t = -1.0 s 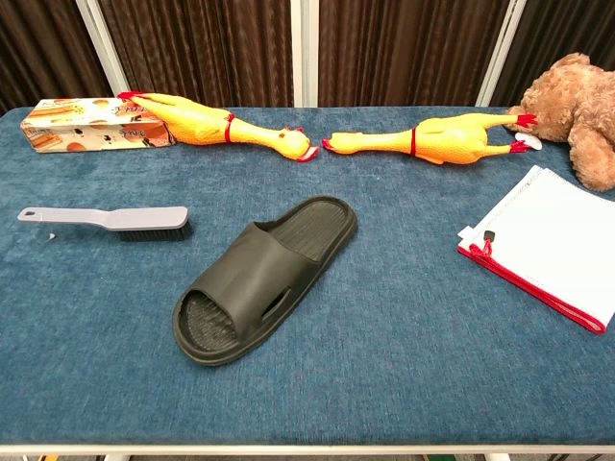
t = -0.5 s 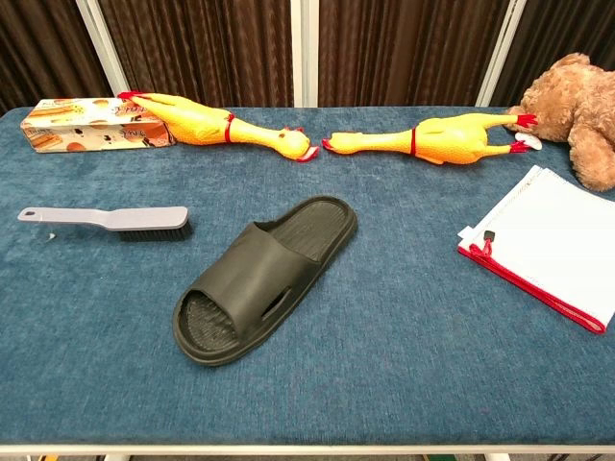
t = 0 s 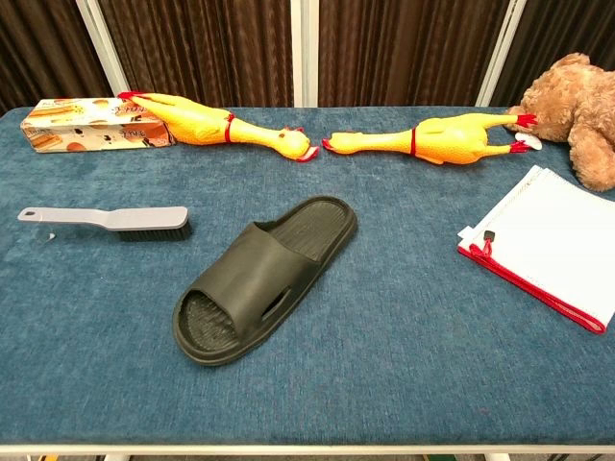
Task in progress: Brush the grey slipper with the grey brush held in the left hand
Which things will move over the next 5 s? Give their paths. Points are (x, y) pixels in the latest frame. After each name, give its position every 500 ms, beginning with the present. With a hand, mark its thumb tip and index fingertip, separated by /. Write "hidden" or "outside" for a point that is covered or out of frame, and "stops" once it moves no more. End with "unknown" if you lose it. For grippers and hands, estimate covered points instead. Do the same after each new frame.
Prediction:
grey brush: (110, 222) (110, 222) (110, 222) (108, 223) (104, 226) (100, 219) (102, 165) (117, 146) (163, 208) (182, 229) (189, 244)
left robot hand: outside (29, 227)/(68, 175) (63, 247)/(90, 207) (81, 260)/(100, 223) (89, 268)/(106, 229) (101, 242)/(109, 219) (110, 194)/(98, 171) (126, 181)/(106, 160) (156, 233)/(159, 208) (176, 250)/(181, 225) (188, 263)/(191, 239)
right robot hand: outside outside outside outside outside outside outside (533, 199)/(451, 117) (404, 237)/(322, 179) (349, 246)/(281, 207) (346, 240)/(287, 207)

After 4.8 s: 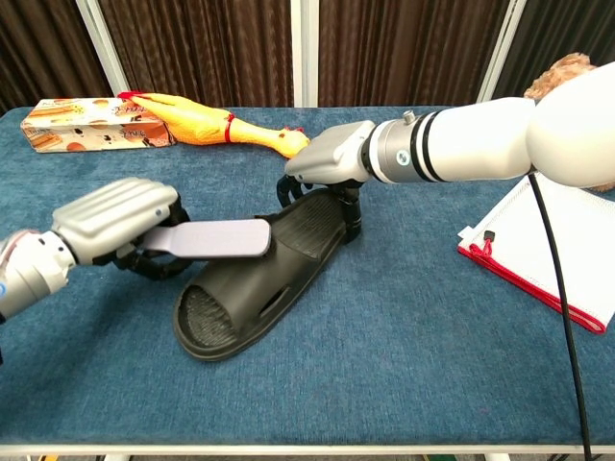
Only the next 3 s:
grey brush: (184, 240) (197, 249) (179, 225) (191, 266) (175, 223) (187, 268) (115, 195)
left robot hand: (189, 260)/(186, 237) (186, 268)/(199, 241) (179, 246)/(175, 223) (175, 280)/(190, 252) (166, 237)/(171, 213) (181, 286)/(186, 259) (115, 217)/(117, 193)
right robot hand: (346, 241)/(287, 208) (346, 238)/(287, 205) (347, 238)/(286, 206) (347, 238)/(287, 206) (347, 240)/(287, 206) (350, 241)/(290, 208) (362, 220)/(282, 161)

